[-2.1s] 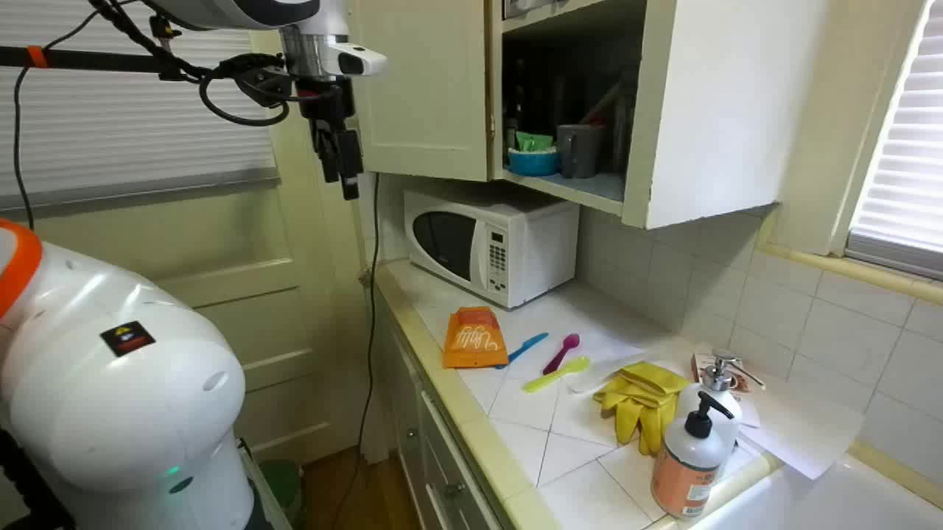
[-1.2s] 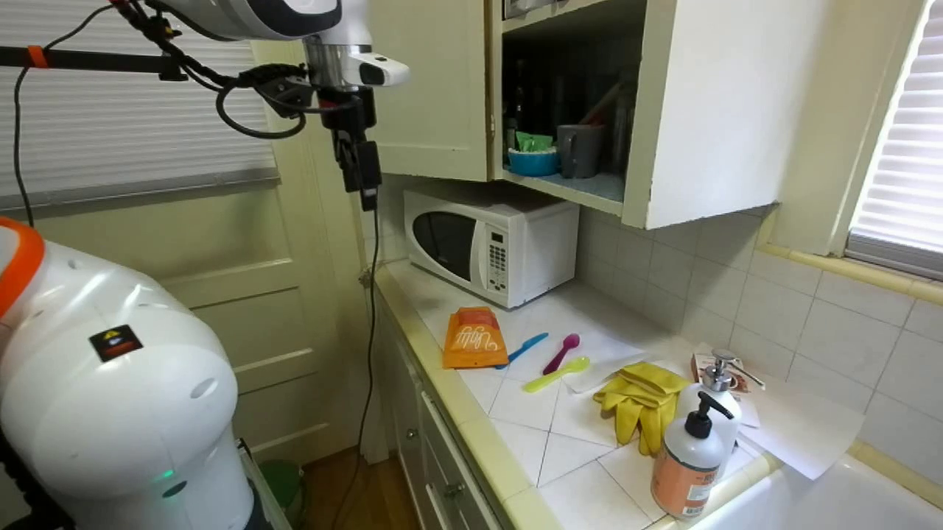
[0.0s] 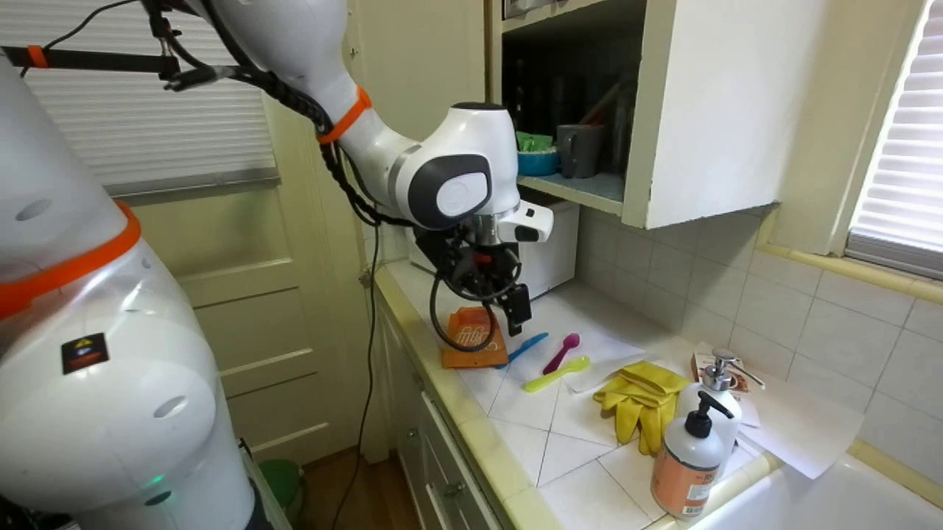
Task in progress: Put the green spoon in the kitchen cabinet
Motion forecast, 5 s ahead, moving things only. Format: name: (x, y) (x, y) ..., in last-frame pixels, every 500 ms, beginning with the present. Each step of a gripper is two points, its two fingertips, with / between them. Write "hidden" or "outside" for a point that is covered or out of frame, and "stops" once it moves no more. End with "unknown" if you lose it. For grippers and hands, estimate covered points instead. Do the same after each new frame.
green plastic spoon: (558, 372) (558, 372) (558, 372) (558, 372) (558, 372) (558, 372) (559, 373) (558, 366) (544, 325) (469, 263) (445, 184)
gripper: (513, 332)/(487, 305) (527, 346)/(501, 319) (536, 355)/(512, 326) (555, 373)/(533, 342) (558, 383)/(539, 357) (549, 382)/(534, 364) (548, 390)/(536, 374) (548, 386)/(542, 379) (536, 343)/(530, 336) (452, 274)/(446, 265) (401, 189)/(397, 177)

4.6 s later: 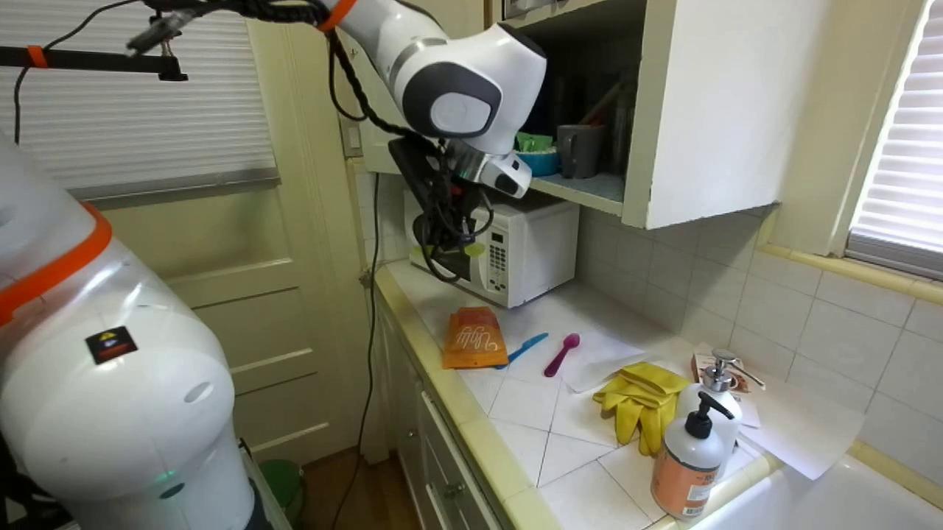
green plastic spoon: (452, 250) (443, 167) (453, 116) (476, 105) (491, 102) hidden hidden hidden hidden hidden hidden
gripper: (437, 260)/(432, 251) (401, 170)/(397, 158) (426, 111)/(424, 97) (438, 113)/(436, 99) (469, 103)/(471, 90) (496, 90)/(500, 77) (501, 89)/(506, 76) (510, 87)/(514, 74) (520, 89)/(526, 78) (528, 100)/(535, 89) (536, 102)/(543, 92)

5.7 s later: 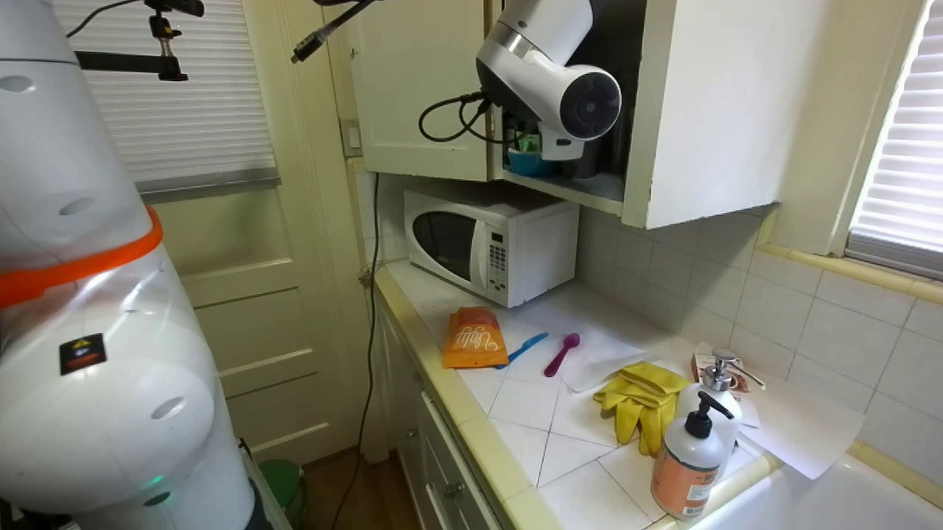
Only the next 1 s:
gripper: (532, 110)/(555, 85) (518, 117)/(550, 80) (508, 123)/(534, 81)

